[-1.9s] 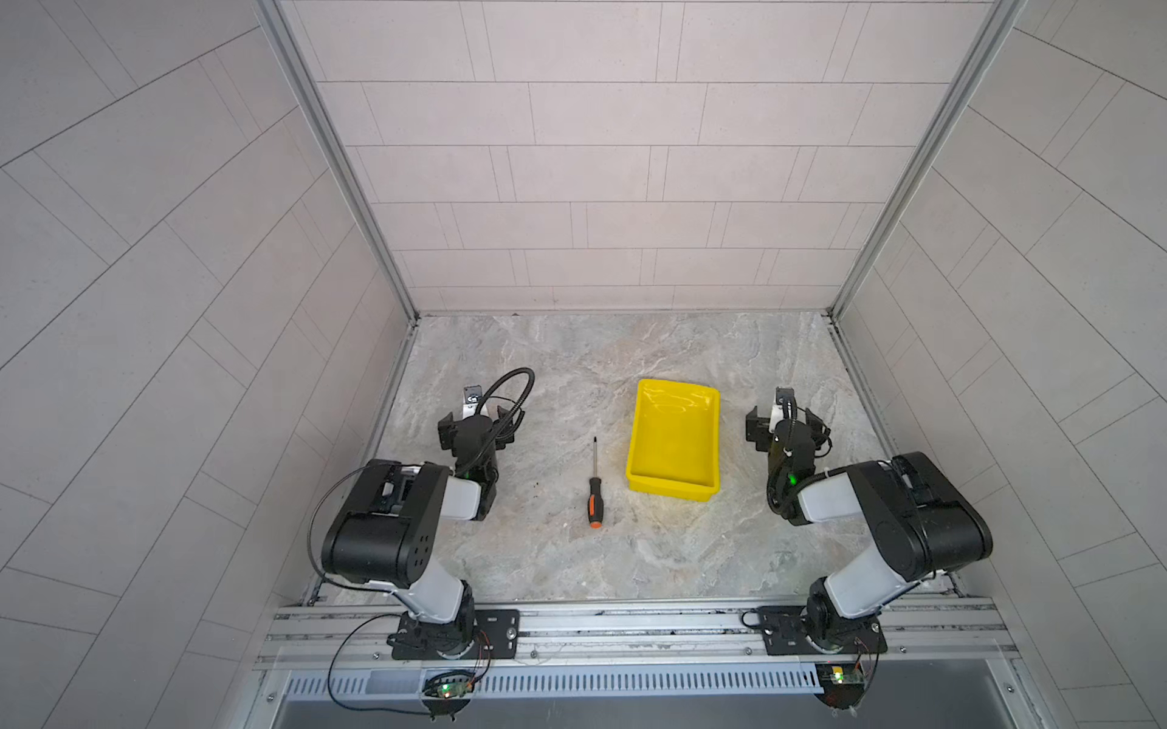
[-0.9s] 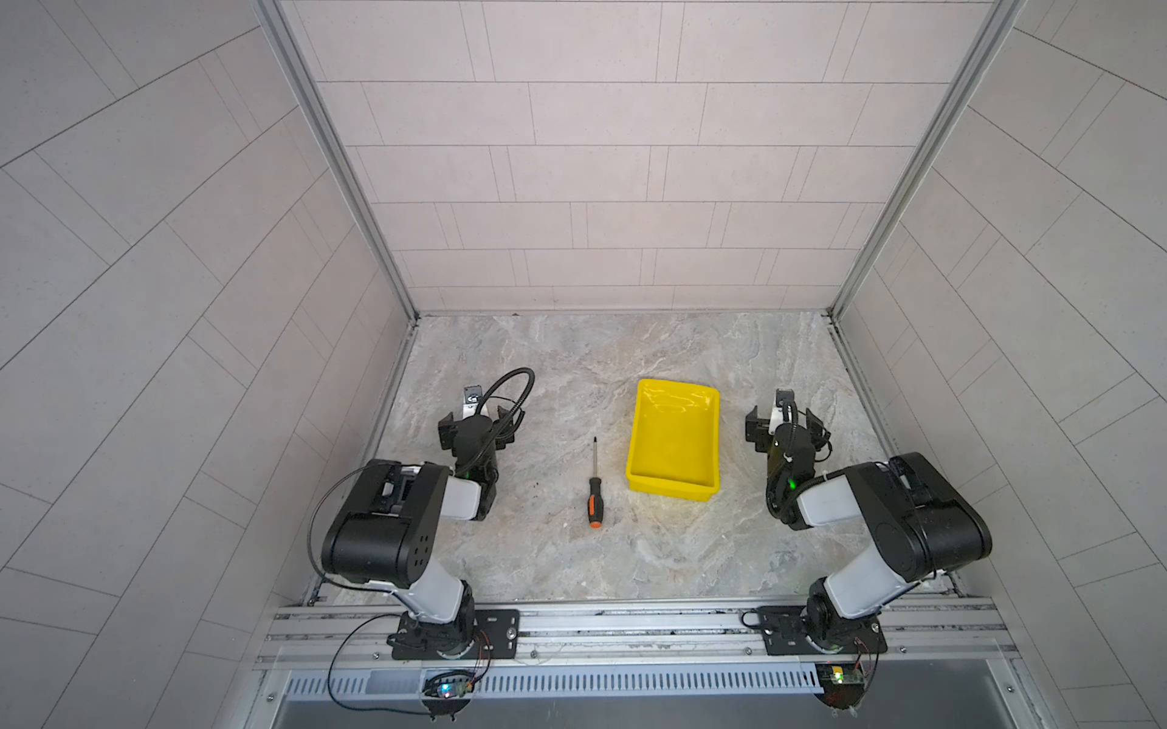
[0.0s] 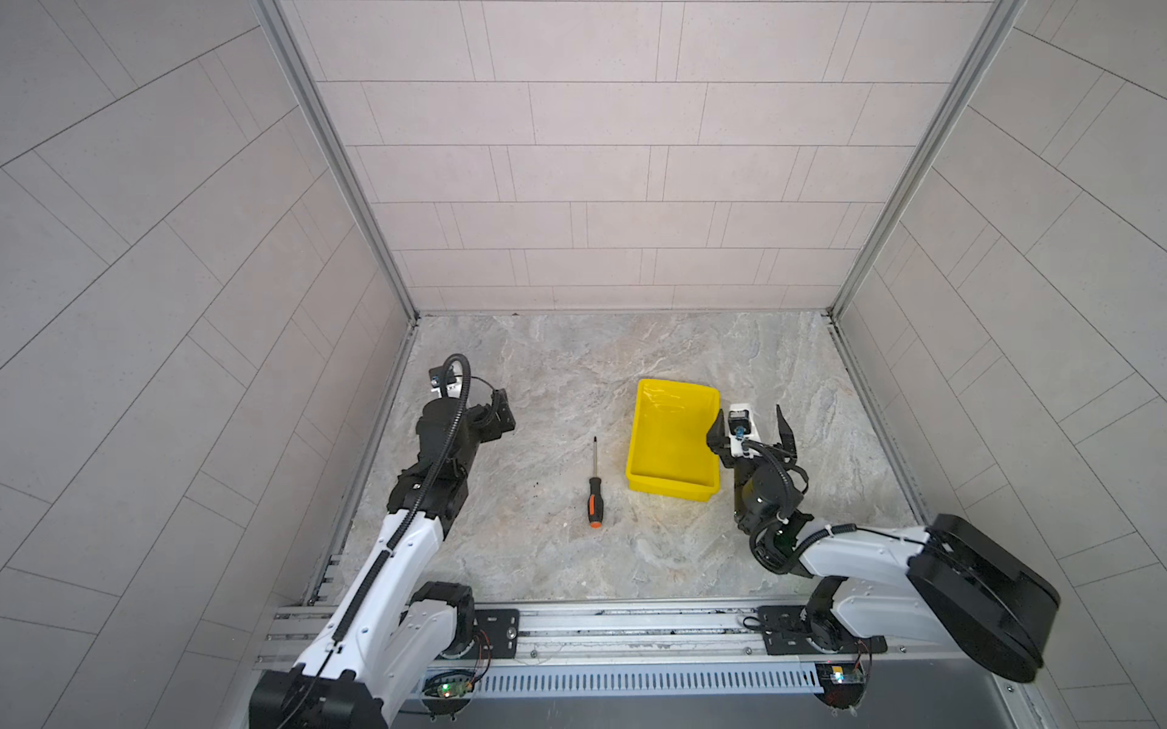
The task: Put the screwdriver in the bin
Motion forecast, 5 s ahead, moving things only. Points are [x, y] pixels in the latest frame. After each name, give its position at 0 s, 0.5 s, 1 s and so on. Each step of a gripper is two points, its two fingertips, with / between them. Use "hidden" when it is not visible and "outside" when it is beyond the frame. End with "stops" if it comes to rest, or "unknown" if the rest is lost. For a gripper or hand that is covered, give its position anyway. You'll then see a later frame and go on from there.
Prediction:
left gripper: [443, 390]/[501, 390] [441, 429]/[498, 433] [434, 456]/[489, 461] [447, 457]/[502, 463] [517, 490]/[558, 499] [577, 496]/[616, 503] [582, 499]/[610, 503] [591, 498]/[606, 500] [627, 474]/[641, 476] [663, 450]/[675, 452] [671, 447]/[684, 448]
right gripper: [720, 410]/[779, 405] [775, 436]/[829, 438] [770, 456]/[824, 465] stops

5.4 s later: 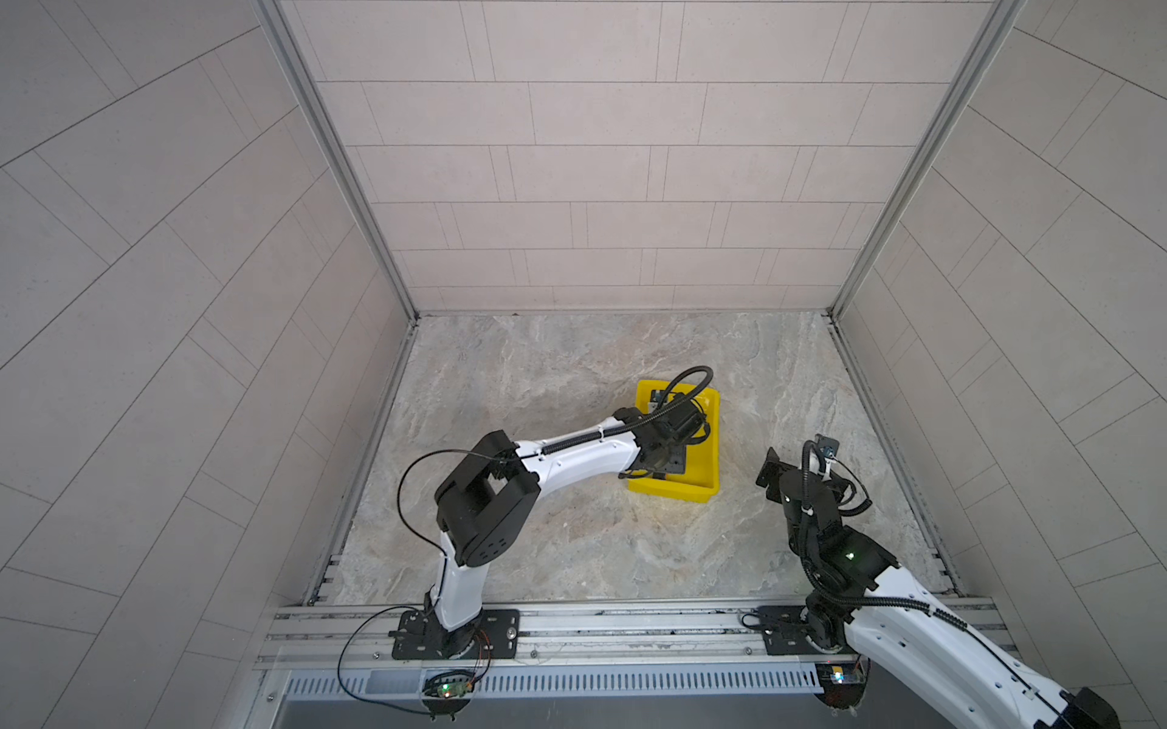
left gripper: [675, 447]/[687, 448] [583, 460]/[618, 460] [491, 473]/[548, 472] [472, 476]/[534, 474] [474, 474]/[536, 472] [476, 474]/[538, 472] [476, 474]/[538, 472] [474, 448]/[543, 445] [456, 437]/[522, 431] [441, 429]/[504, 421] [439, 434]/[500, 428]
right gripper: [771, 447]/[826, 461] [767, 451]/[823, 463] [763, 455]/[819, 464] [774, 409]/[830, 417] [761, 405]/[816, 409] [764, 403]/[819, 406] [764, 414]/[817, 419] [759, 405]/[813, 408] stops

